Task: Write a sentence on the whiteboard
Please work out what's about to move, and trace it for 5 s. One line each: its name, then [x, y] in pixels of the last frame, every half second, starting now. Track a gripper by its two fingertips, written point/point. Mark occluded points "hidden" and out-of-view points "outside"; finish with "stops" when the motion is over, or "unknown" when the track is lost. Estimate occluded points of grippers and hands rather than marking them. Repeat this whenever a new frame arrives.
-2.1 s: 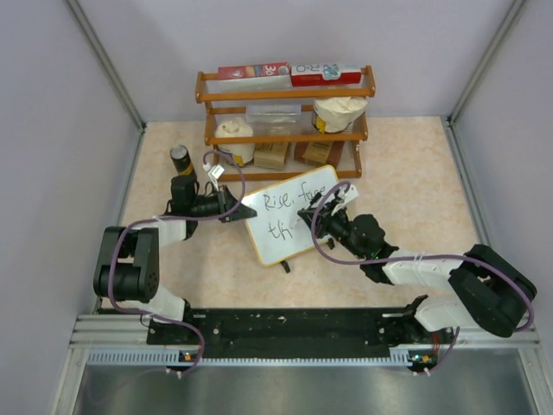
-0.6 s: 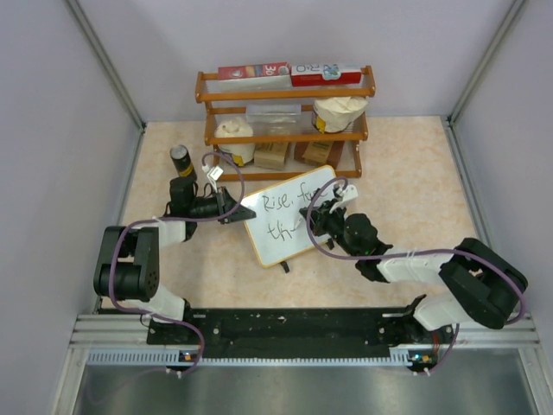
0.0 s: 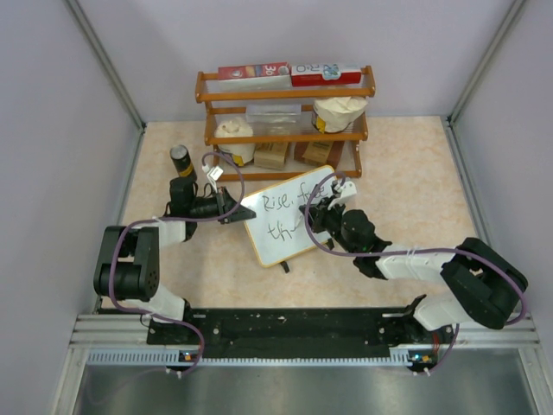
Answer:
white marker with black cap: [309, 208] [309, 209] [308, 211] [311, 211] [323, 199] [332, 194] [335, 200] [335, 204] [334, 206] [331, 204] [325, 196]
robot's right gripper: [302, 205]/[303, 205] [301, 206]/[302, 206] [300, 208]/[300, 208] [302, 210]/[303, 210] [309, 207]/[310, 207] [330, 190]/[331, 190] [332, 200]/[333, 199] [331, 203]/[331, 202] [330, 205]/[331, 204] [327, 205]/[328, 205] [320, 194]/[321, 194]

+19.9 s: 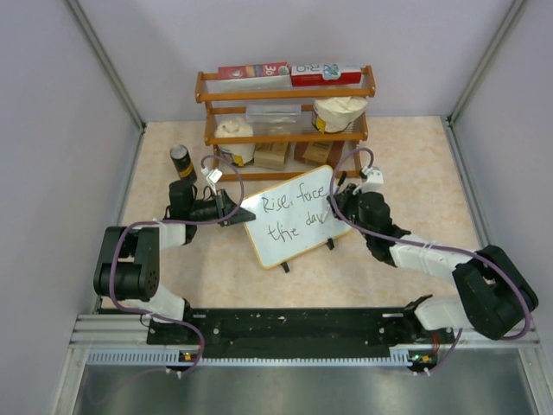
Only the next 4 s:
white marker with black cap: [334, 197] [335, 202] [342, 195] [344, 197] [345, 203] [346, 229] [343, 245] [338, 253] [332, 261]
robot's left gripper: [254, 216]/[254, 216] [254, 216]/[254, 216] [254, 217]/[254, 217] [242, 224]/[253, 223] [236, 221]/[249, 222] [213, 202]/[233, 206] [202, 180]/[224, 190] [206, 184]/[227, 195] [206, 189]/[227, 196]
robot's right gripper: [331, 196]/[331, 196] [331, 202]/[332, 202] [339, 193]/[339, 193] [340, 196]/[341, 196] [341, 199]/[341, 199] [343, 222]/[343, 222] [344, 254]/[345, 254] [339, 255]/[355, 261] [340, 240]/[363, 245]

